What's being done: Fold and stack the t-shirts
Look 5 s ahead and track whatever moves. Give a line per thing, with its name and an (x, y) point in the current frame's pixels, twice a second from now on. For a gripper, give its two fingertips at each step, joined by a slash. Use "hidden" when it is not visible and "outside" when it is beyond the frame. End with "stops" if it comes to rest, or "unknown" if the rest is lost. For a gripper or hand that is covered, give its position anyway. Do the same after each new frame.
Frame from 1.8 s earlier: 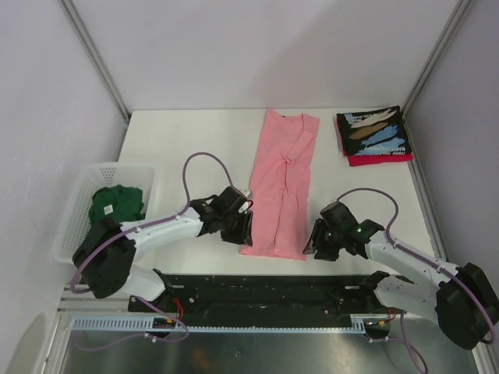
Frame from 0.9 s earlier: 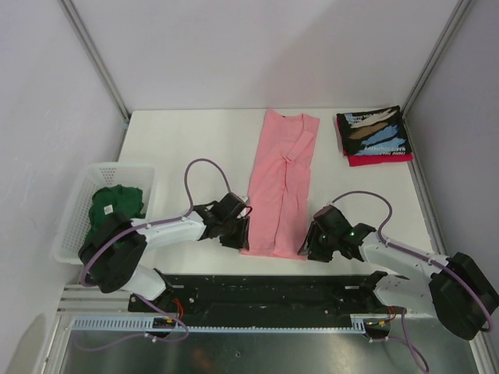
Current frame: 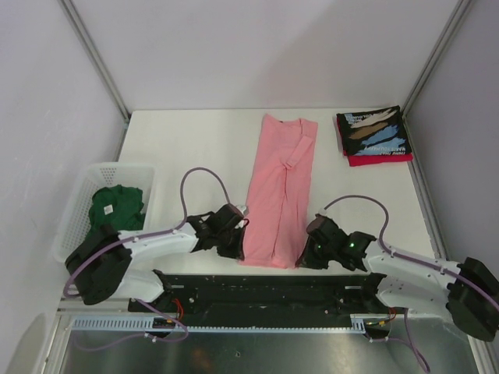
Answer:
pink t-shirt: (280, 192) (283, 184) (284, 176) (283, 169) (282, 168) (282, 168) (284, 165) (284, 163) (279, 161) (274, 160) (263, 158)
robot's left gripper: (243, 258)/(243, 258) (251, 241)/(251, 241) (263, 194)/(263, 194) (261, 171)/(261, 171) (256, 166)/(265, 164) (258, 165)/(258, 165) (262, 176)/(262, 176) (267, 160)/(267, 160) (257, 158)/(257, 158) (254, 157)/(254, 157) (238, 152)/(243, 150)
robot's right gripper: (298, 264)/(298, 264) (298, 246)/(298, 246) (297, 194)/(297, 194) (305, 173)/(305, 173) (301, 165)/(312, 170) (287, 171)/(291, 172) (280, 163)/(286, 165) (282, 160)/(291, 162) (296, 163)/(305, 166) (302, 165)/(310, 167) (303, 167)/(311, 170)

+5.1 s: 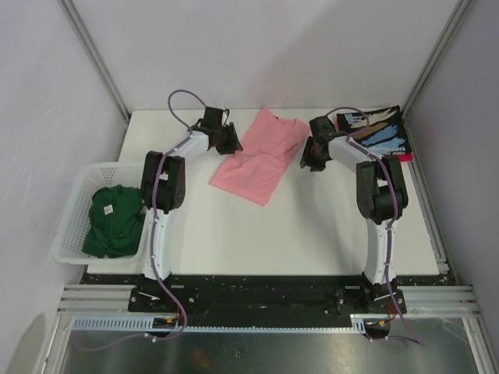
pink t-shirt: (261, 157) (261, 157) (261, 157) (264, 160) (275, 176) (280, 184) stops
robot's left gripper: (236, 152)/(243, 150) (222, 151)/(232, 147) (215, 174)/(225, 171) (212, 181)/(222, 178) (221, 220)/(231, 218) (234, 215)/(241, 214) (259, 184)/(260, 184) (258, 179)/(258, 179) (255, 173)/(255, 173) (244, 164)/(248, 163) (241, 202)/(247, 201)
robot's right gripper: (302, 167)/(310, 170) (265, 191)/(273, 192) (263, 203)/(270, 203) (270, 204)/(270, 204) (301, 224)/(302, 224) (305, 228)/(310, 229) (297, 222)/(301, 223) (294, 229)/(298, 230) (294, 229)/(296, 229) (302, 228)/(309, 230) (306, 231)/(313, 234)

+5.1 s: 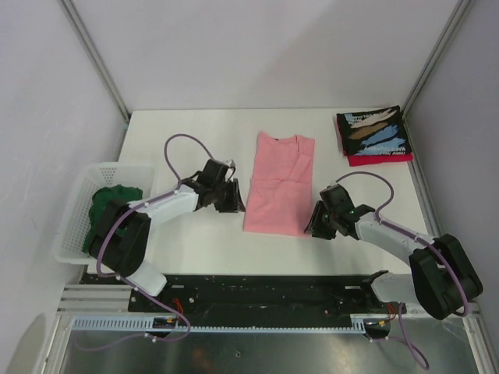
pink t-shirt: (281, 185) (281, 185) (281, 185) (281, 185) (280, 188) (276, 202) (274, 212) (276, 201) (274, 187) (272, 178) (271, 173)
robot's left gripper: (239, 211)/(245, 210) (239, 221)/(246, 220) (241, 226)/(248, 225) (243, 228)/(250, 227) (249, 229)/(249, 229) (244, 253)/(244, 253) (239, 258)/(239, 258) (247, 222)/(247, 222) (248, 168)/(248, 168) (250, 162)/(250, 162) (243, 148)/(249, 147)
robot's right gripper: (305, 231)/(312, 234) (306, 232)/(311, 234) (307, 232)/(309, 233) (308, 232)/(308, 232) (307, 233)/(307, 233) (307, 248)/(307, 248) (311, 259)/(311, 259) (311, 223)/(311, 223) (306, 170)/(306, 170) (295, 158)/(295, 158) (296, 141)/(301, 144)

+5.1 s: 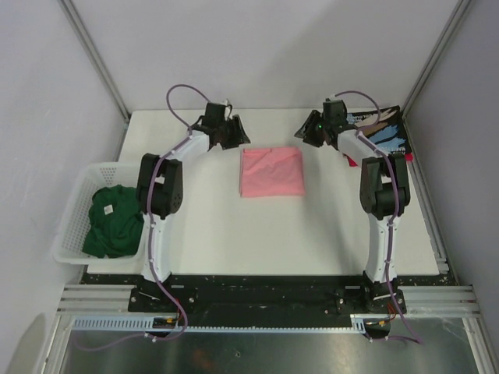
pink t-shirt: (271, 172) (271, 172) (271, 170) (271, 167) (270, 166) (270, 166) (270, 166) (270, 166) (251, 182) (244, 189) (241, 193)
robot's left gripper: (239, 146)/(249, 142) (243, 146)/(243, 146) (252, 155)/(252, 155) (246, 150)/(247, 150) (234, 149)/(238, 147) (235, 177)/(243, 173) (238, 185)/(245, 182) (242, 188)/(242, 188) (222, 205)/(222, 205) (214, 218)/(214, 218) (212, 217)/(212, 217)
robot's right gripper: (297, 136)/(304, 141) (289, 145)/(291, 146) (286, 150)/(287, 151) (288, 145)/(292, 148) (292, 138)/(297, 141) (298, 163)/(300, 164) (300, 163)/(302, 164) (303, 153)/(306, 154) (331, 149)/(338, 153) (349, 160)/(357, 164) (350, 163)/(358, 166)

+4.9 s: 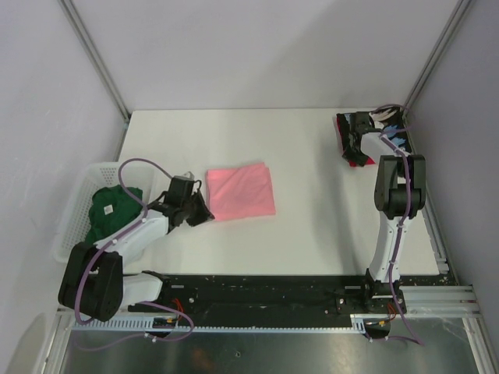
pink t-shirt: (241, 192) (239, 193) (236, 197) (232, 200) (228, 202) (228, 202) (228, 203) (226, 205) (230, 198) (241, 179) (284, 154)
black printed t-shirt: (373, 132) (373, 132) (349, 152) (319, 173) stops
red t-shirt: (375, 139) (375, 139) (349, 161) (321, 183) stops
robot's left gripper: (212, 217)/(212, 217) (210, 217)/(210, 217) (206, 224)/(206, 224) (201, 225)/(201, 225) (197, 228)/(197, 228) (196, 228)/(196, 228) (195, 228)/(195, 228) (196, 226)/(196, 226) (202, 207)/(202, 207) (218, 183)/(218, 183) (258, 162)/(258, 162)
robot's right gripper: (351, 161)/(358, 165) (354, 164)/(354, 164) (319, 182)/(319, 182) (290, 207)/(291, 208) (261, 191)/(275, 192) (253, 185)/(267, 186) (250, 181)/(262, 183) (253, 188)/(253, 188) (246, 179)/(246, 179) (257, 160)/(257, 160) (308, 132)/(308, 132)

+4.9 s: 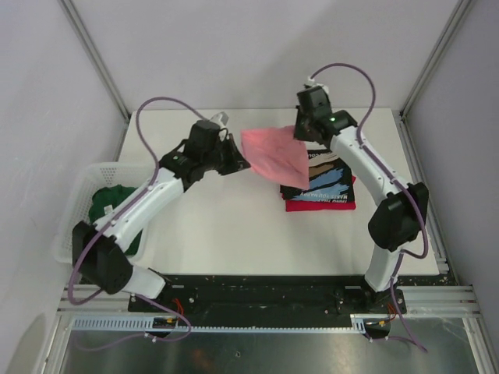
pink t-shirt: (278, 155) (309, 150) (317, 153) (321, 159) (321, 163) (316, 169) (315, 172) (316, 172) (316, 172) (328, 166) (351, 153)
black printed t-shirt: (317, 175) (317, 175) (317, 175) (317, 175) (317, 175) (317, 176) (316, 176) (316, 177) (316, 177) (327, 170) (350, 157)
red t-shirt: (319, 185) (319, 185) (319, 185) (319, 185) (319, 185) (319, 185) (319, 185) (319, 185) (319, 185) (330, 179) (352, 165)
robot's left gripper: (250, 166)/(250, 166) (283, 161)/(283, 161) (289, 165)/(289, 165) (292, 171)/(292, 171) (292, 176)/(292, 176) (285, 199)/(285, 199) (285, 198)/(287, 198) (261, 179)/(265, 178) (236, 189)/(241, 187) (231, 191)/(236, 189) (230, 192)/(235, 190)
robot's right gripper: (299, 135)/(299, 135) (331, 129)/(331, 129) (340, 133)/(340, 133) (344, 138)/(344, 138) (346, 142)/(348, 143) (338, 143)/(353, 148) (332, 176)/(340, 179) (332, 181)/(342, 186) (275, 204)/(286, 208) (275, 192)/(284, 198) (309, 171)/(316, 178)

